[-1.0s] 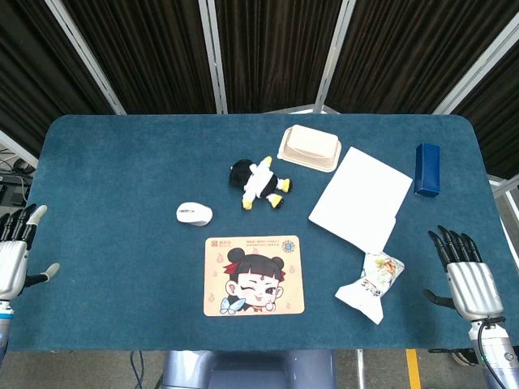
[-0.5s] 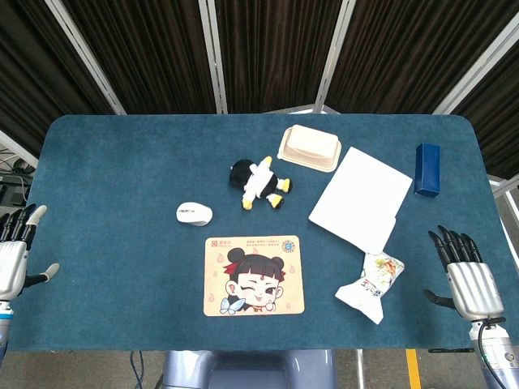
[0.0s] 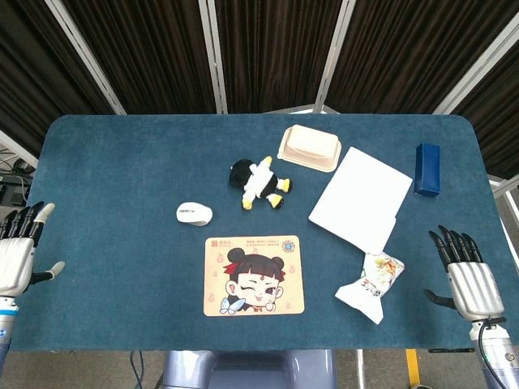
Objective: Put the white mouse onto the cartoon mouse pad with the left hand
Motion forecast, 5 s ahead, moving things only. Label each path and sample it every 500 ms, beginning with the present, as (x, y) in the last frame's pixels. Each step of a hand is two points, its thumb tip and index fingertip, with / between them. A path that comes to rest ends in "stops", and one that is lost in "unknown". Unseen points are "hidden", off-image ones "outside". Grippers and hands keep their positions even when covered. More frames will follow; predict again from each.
white computer mouse: (195, 214) (195, 214) (195, 214) (195, 214) (195, 214) (195, 214) (194, 217) (208, 227) (231, 245) (235, 264) (239, 270)
left robot hand: (62, 263)/(53, 205) (92, 235)/(95, 186) (144, 222)/(151, 186) (170, 222)/(179, 190) (183, 226)/(194, 193) (189, 229)/(200, 197) (191, 230)/(202, 203) (203, 238)/(218, 214) (222, 255)/(245, 236) (224, 267)/(250, 261) (226, 272)/(254, 270)

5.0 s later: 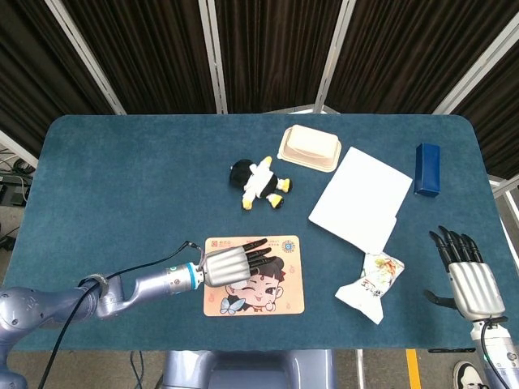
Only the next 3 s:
left robot hand: (226, 272)/(254, 270) (230, 274)/(258, 273) (229, 275)/(261, 272) (226, 273)/(264, 259) (181, 235)/(215, 205) (99, 232)/(111, 179) (69, 251)/(66, 193)

